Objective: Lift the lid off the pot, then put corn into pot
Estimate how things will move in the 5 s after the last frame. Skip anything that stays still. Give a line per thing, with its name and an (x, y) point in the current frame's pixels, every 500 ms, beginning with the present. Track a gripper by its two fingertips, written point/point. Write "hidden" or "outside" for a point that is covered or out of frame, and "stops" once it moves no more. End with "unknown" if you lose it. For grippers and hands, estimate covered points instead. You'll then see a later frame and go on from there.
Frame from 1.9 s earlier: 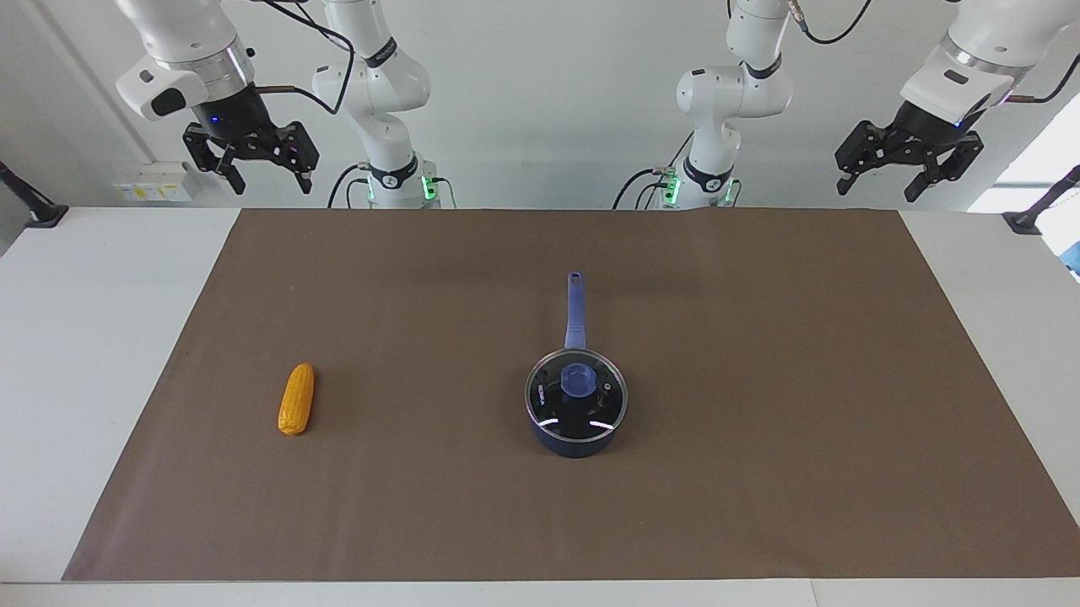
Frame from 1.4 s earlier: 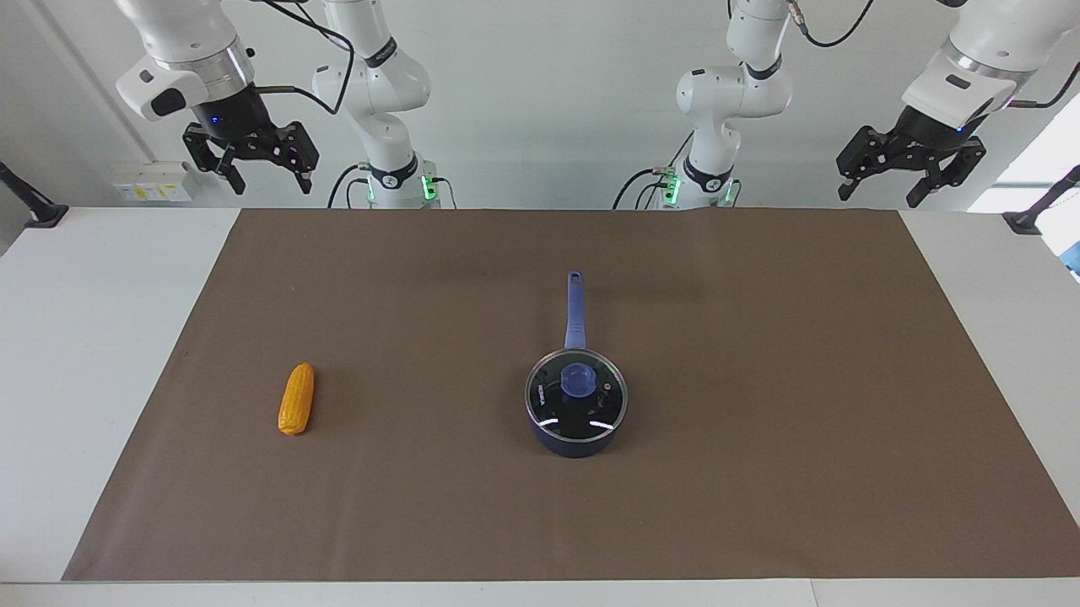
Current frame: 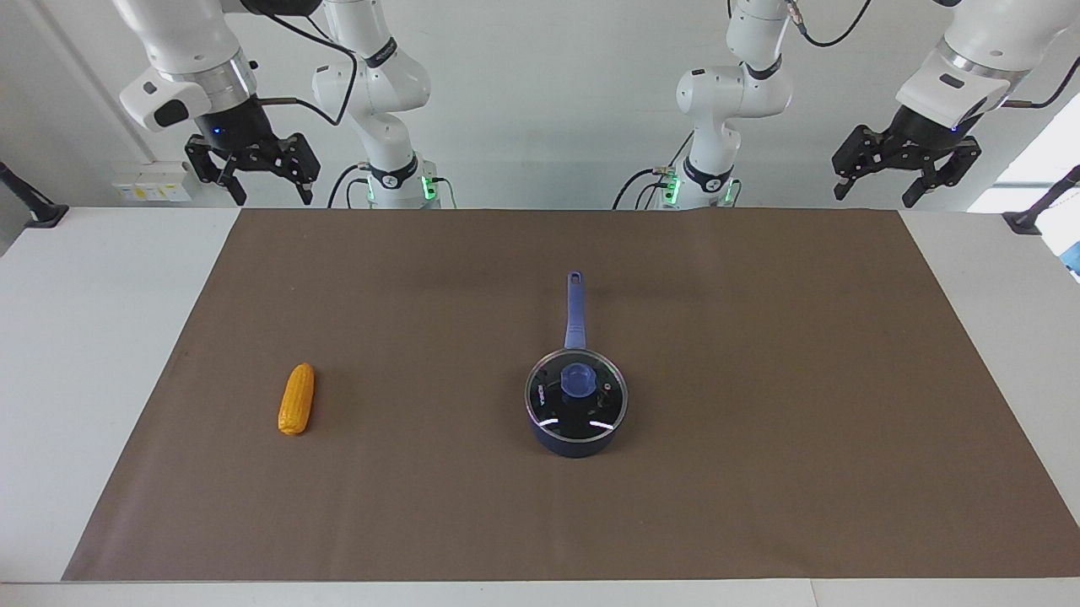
yellow corn cob: (297, 398) (297, 398) (297, 398) (295, 399) (287, 404) (273, 392) (257, 358) (273, 343) (284, 341) (297, 341) (333, 341)
glass lid with blue knob: (577, 393) (577, 393) (577, 393) (577, 393) (577, 393) (577, 393) (577, 393) (577, 393) (577, 393) (577, 390) (631, 383)
robot's left gripper: (840, 194)/(905, 201) (838, 200)/(904, 207) (744, 243)/(809, 251) (639, 301)/(698, 309) (573, 343)/(628, 345) (550, 376)/(603, 376) (559, 384)/(604, 383) (555, 384)/(602, 383) (561, 386)/(595, 386) (562, 380)/(597, 380) (598, 357)/(633, 355)
robot's right gripper: (256, 248)/(314, 248) (262, 334)/(314, 336) (260, 386)/(309, 390) (267, 403)/(314, 409) (276, 413)/(297, 413) (262, 402)/(285, 402) (246, 362)/(271, 362) (262, 349)/(288, 348) (278, 349)/(303, 348) (285, 348)/(310, 348) (301, 348)/(326, 348)

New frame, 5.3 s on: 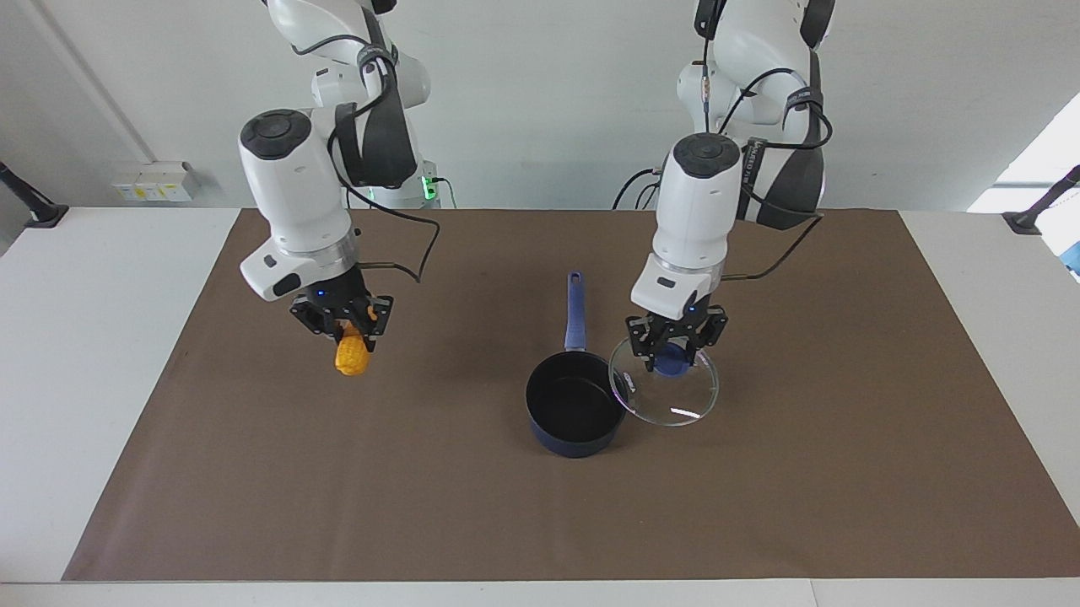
yellow corn cob: (354, 341) (454, 363) (488, 377) (544, 400) (565, 403) (571, 400) (573, 405) stops
glass lid with blue knob: (663, 379) (737, 394) (759, 393) (799, 389) stops
robot's left gripper: (653, 369)/(688, 364) (731, 387)/(765, 383) (780, 380)/(814, 380) (805, 383)/(838, 384) (812, 386)/(844, 387) (805, 384)/(835, 386) (802, 383)/(840, 385) (815, 372)/(869, 376) (850, 283)/(915, 290) (843, 201)/(910, 209) (844, 187)/(910, 194)
robot's right gripper: (346, 346)/(370, 347) (450, 364)/(473, 367) (514, 410)/(536, 415) (553, 409)/(574, 414) (564, 405)/(585, 409) (563, 404)/(584, 407) (558, 397)/(599, 403) (532, 375)/(584, 383) (426, 327)/(480, 338) (340, 284)/(398, 295) (271, 241)/(333, 247)

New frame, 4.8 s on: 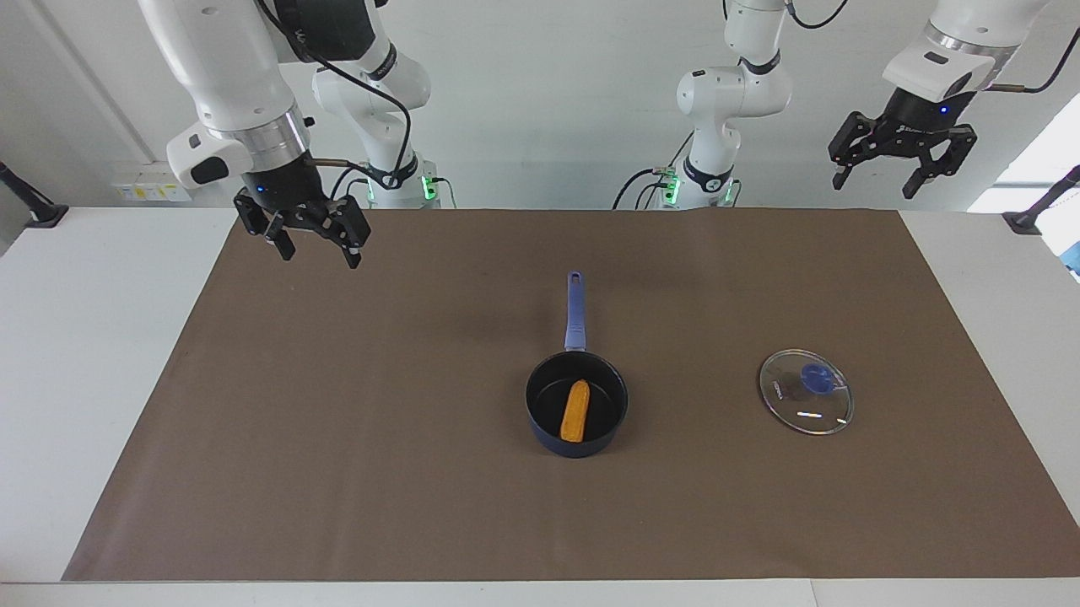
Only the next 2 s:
robot's right gripper: (295, 258)/(355, 266) (243, 211)/(305, 217) (219, 208)/(281, 212) (225, 203)/(288, 202) (228, 186)/(290, 185)

